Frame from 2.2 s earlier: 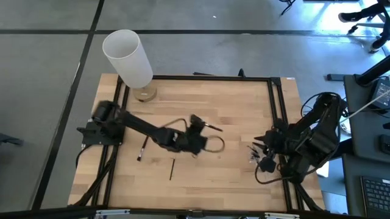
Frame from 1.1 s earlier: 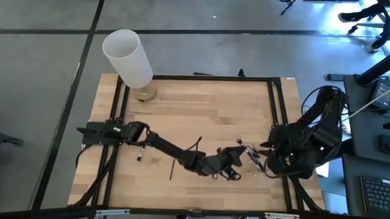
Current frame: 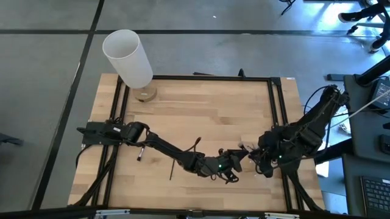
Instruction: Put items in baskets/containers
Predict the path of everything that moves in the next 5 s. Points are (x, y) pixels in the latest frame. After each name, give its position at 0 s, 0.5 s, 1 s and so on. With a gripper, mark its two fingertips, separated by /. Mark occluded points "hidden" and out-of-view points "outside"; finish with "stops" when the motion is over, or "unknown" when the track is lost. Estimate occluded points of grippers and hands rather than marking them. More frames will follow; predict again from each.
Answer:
black makeup brush with silver band: (250, 156) (256, 161) (258, 162) (258, 162) (258, 162) (258, 162) (258, 162) hidden hidden hidden hidden
black makeup brush with lilac band: (143, 148) (143, 148) (143, 148) (143, 148) (143, 148) (143, 148) hidden hidden hidden (180, 151) (197, 152)
robot's left gripper: (248, 150)/(247, 150) (239, 135)/(239, 138) (234, 138)/(234, 143) (214, 121)/(215, 130) (194, 130)/(196, 137) (153, 140)/(158, 146) (142, 147)/(147, 152) (140, 151)/(142, 153) (150, 148)/(150, 150) (182, 150)/(182, 151) (219, 152)/(218, 152)
robot's right gripper: (247, 156)/(247, 154) (254, 155)/(254, 153) (260, 172)/(260, 170) (261, 176)/(261, 173) (261, 177)/(261, 171) (253, 174)/(253, 167) (251, 175)/(251, 169) (251, 177)/(251, 171) (245, 176)/(245, 170) (235, 167)/(235, 162) (229, 162)/(229, 157)

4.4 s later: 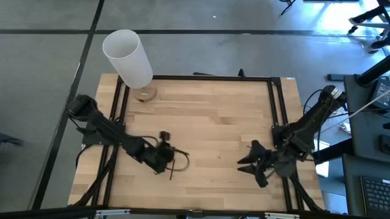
black makeup brush with lilac band: (176, 150) (194, 152) (211, 154) (227, 155) (236, 154) (246, 153) (260, 177) (269, 186) (269, 178) (263, 174) (261, 175)
robot's left gripper: (174, 149)/(174, 150) (215, 151)/(214, 151) (224, 152)/(224, 152) (226, 152)/(225, 152) (226, 148)/(225, 150) (205, 131)/(208, 141) (180, 130)/(183, 139) (179, 130)/(182, 139) (178, 128)/(182, 137) stops
robot's right gripper: (238, 169)/(238, 163) (229, 161)/(230, 156) (227, 160)/(229, 155) (225, 161)/(226, 157) (226, 156)/(226, 154) (240, 152)/(240, 150) (258, 181)/(256, 178) (275, 194)/(273, 192) (274, 181)/(273, 178) (264, 178)/(263, 176) (263, 177)/(262, 174)

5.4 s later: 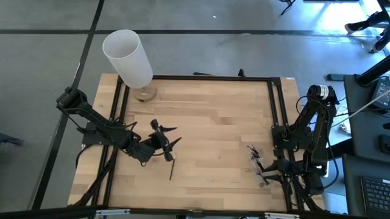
thin brown makeup brush: (172, 167) (172, 167) (172, 167) (171, 167) (171, 167) (169, 166) (165, 166) (180, 160) (199, 154) (214, 149) (212, 147)
robot's left gripper: (178, 128)/(182, 137) (186, 145)/(188, 152) (175, 154)/(178, 158) (172, 156)/(175, 159) (168, 154)/(172, 155) (167, 158)/(171, 159) (170, 157)/(170, 157) (184, 144)/(184, 144) (212, 141)/(212, 141) (219, 144)/(219, 144) (215, 142)/(215, 142)
robot's right gripper: (263, 178)/(262, 172) (257, 164)/(258, 159) (252, 159)/(252, 156) (251, 163)/(252, 160) (250, 164)/(250, 160) (249, 166)/(250, 163) (247, 167)/(248, 164) (235, 162)/(236, 160) (225, 169)/(226, 166) (226, 149)/(229, 141) (220, 152)/(221, 144)

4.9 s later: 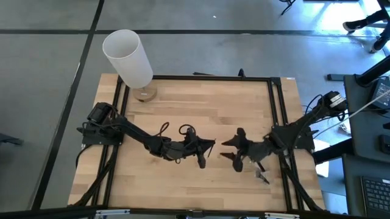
thin brown makeup brush: (212, 147) (214, 146) (214, 148) (217, 146) (222, 143) (251, 148) (255, 155) stops
robot's left gripper: (215, 142)/(215, 142) (217, 141)/(217, 141) (217, 142)/(217, 142) (217, 142)/(217, 143) (215, 138)/(216, 141) (209, 135)/(212, 141) (209, 135)/(212, 141) (208, 135)/(211, 141) (208, 134)/(210, 140) (206, 115)/(208, 120) (207, 105)/(207, 108)
robot's right gripper: (220, 154)/(222, 144) (217, 150)/(217, 141) (214, 151)/(213, 142) (213, 147)/(213, 146) (218, 141)/(218, 140) (245, 145)/(245, 144) (256, 156)/(257, 155) (256, 161)/(257, 156) (247, 130)/(250, 125) (218, 126)/(219, 121) (212, 109)/(212, 105)

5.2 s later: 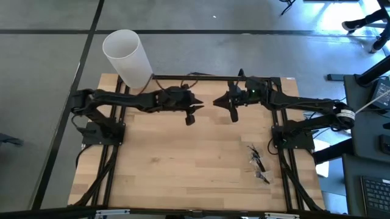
robot's left gripper: (204, 103)/(204, 106) (187, 87)/(187, 89) (169, 88)/(169, 90) (161, 104)/(162, 106) (155, 108)/(155, 110) (149, 109)/(150, 111) (149, 109)/(150, 111) (150, 108)/(151, 110) (153, 109)/(154, 111) stops
robot's right gripper: (213, 104)/(213, 102) (212, 105)/(212, 105) (220, 104)/(220, 104) (232, 110)/(232, 110) (239, 116)/(239, 116) (246, 110)/(246, 110) (247, 118)/(247, 118) (243, 123)/(243, 123) (242, 115)/(242, 115) stops

